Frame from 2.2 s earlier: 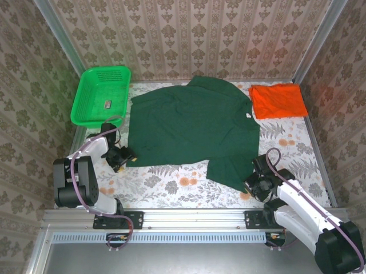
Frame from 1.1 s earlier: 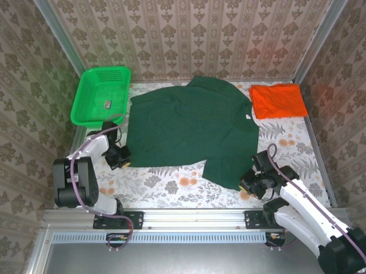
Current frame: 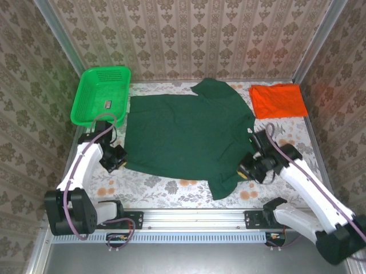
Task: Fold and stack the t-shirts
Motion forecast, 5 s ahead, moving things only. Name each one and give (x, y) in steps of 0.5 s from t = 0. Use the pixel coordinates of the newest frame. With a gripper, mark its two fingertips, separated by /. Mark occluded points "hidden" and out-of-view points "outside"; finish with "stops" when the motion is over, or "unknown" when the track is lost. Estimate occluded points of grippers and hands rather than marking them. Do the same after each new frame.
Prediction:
dark green t-shirt: (194, 137) (194, 130) (193, 124) (193, 122) (193, 122) (193, 122) (193, 122) (193, 123) (194, 129) (196, 135) (197, 136)
robot's left gripper: (123, 165)/(123, 165) (124, 145)/(124, 145) (124, 144)/(125, 144) (123, 145)/(127, 142) (117, 143)/(128, 134) (123, 161)/(132, 151) (127, 163)/(132, 157) (126, 159)/(126, 159) (120, 164)/(120, 164) (117, 175)/(120, 172) (139, 141)/(148, 137)
robot's right gripper: (240, 173)/(241, 174) (232, 122)/(232, 122) (229, 112)/(229, 112) (231, 109)/(233, 110) (240, 115)/(251, 124) (251, 147)/(260, 157) (250, 150)/(256, 156) (255, 152)/(256, 152) (260, 160)/(261, 160) (262, 166)/(265, 170) (250, 150)/(256, 155)

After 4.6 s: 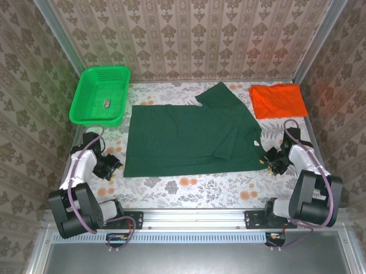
robot's left gripper: (114, 175)/(119, 169) (161, 137)/(170, 136) (187, 155)/(194, 157) (169, 166)/(176, 168) (159, 165)/(166, 166) (154, 164)/(162, 164) (152, 162)/(161, 162) (149, 162)/(160, 163) (144, 164)/(155, 163) (126, 173)/(136, 169) (124, 173)/(137, 167)
robot's right gripper: (262, 162)/(268, 169) (241, 151)/(246, 155) (229, 153)/(234, 156) (228, 154)/(231, 157) (228, 155)/(229, 155) (222, 140)/(222, 140) (211, 129)/(211, 129) (204, 129)/(213, 131) (243, 150)/(248, 155) (261, 159)/(267, 167) (253, 158)/(260, 165)

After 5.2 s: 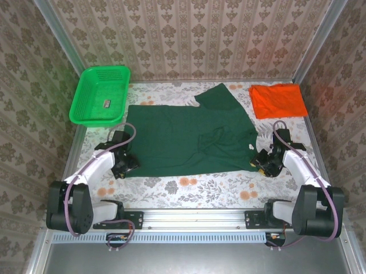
dark green t-shirt: (194, 137) (194, 137) (195, 138) (196, 140) (198, 146) (201, 153) stops
robot's left gripper: (123, 173)/(135, 167) (122, 177)/(131, 170) (126, 172)/(126, 172) (125, 172)/(126, 171) (123, 180)/(123, 179) (118, 192)/(128, 182) (119, 150)/(137, 142) (138, 121)/(154, 118) (136, 115)/(150, 110) (135, 126)/(148, 121) (136, 126)/(148, 120)
robot's right gripper: (252, 165)/(259, 171) (253, 169)/(258, 173) (262, 169)/(262, 169) (266, 174)/(266, 175) (268, 179)/(268, 179) (274, 177)/(278, 186) (272, 138)/(277, 149) (235, 81)/(243, 85) (227, 87)/(235, 89) (221, 93)/(228, 96) (221, 95)/(229, 98)

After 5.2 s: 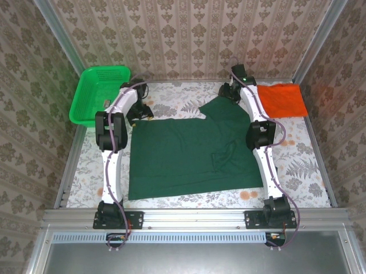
dark green t-shirt: (202, 154) (202, 154) (202, 153) (202, 153) (202, 153) (202, 153) (202, 153) (202, 154) (201, 157) (201, 160) (201, 163)
robot's left gripper: (136, 125)/(148, 120) (135, 120)/(147, 115) (137, 123)/(146, 119) (139, 122)/(143, 120) (141, 122)/(142, 121) (141, 122)/(141, 122) (141, 123)/(141, 123) (140, 121)/(140, 121) (140, 129)/(140, 129) (138, 133)/(138, 133) (136, 143)/(137, 143)
robot's right gripper: (222, 94)/(229, 97) (225, 88)/(232, 92) (223, 91)/(229, 94) (224, 92)/(228, 94) (226, 94)/(226, 94) (226, 92)/(227, 93) (234, 87)/(234, 88) (237, 102)/(238, 103) (248, 119)/(248, 119) (251, 130)/(251, 130) (252, 147)/(253, 147)

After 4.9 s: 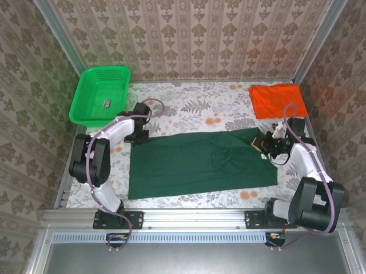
robot's left gripper: (137, 142)/(137, 142) (126, 140)/(134, 140) (128, 137)/(141, 136) (131, 135)/(141, 135) (135, 135)/(135, 135) (129, 135)/(137, 135) (128, 141)/(137, 141) (133, 140)/(133, 140) (125, 136)/(133, 136) (139, 124)/(152, 125) (165, 137)/(177, 136)
robot's right gripper: (252, 144)/(252, 144) (263, 157)/(264, 159) (256, 125)/(261, 131) (252, 127)/(259, 131) (256, 129)/(256, 129) (257, 129)/(258, 129) (257, 129)/(257, 129) (257, 129)/(258, 130) (254, 127)/(260, 131) (247, 127)/(254, 132) (234, 147)/(240, 150)

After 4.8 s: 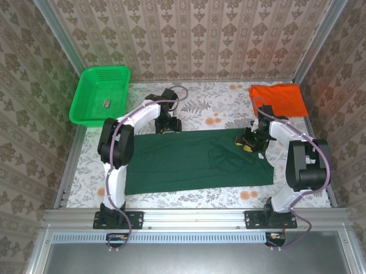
robot's right gripper: (237, 144)/(244, 148) (236, 153)/(238, 153) (235, 148)/(241, 151) (225, 129)/(230, 131) (222, 131)/(228, 133) (222, 134)/(227, 135) (223, 136)/(229, 137) (224, 138)/(225, 138) (224, 140)/(225, 140) (211, 161)/(216, 163) (222, 145)/(227, 150)

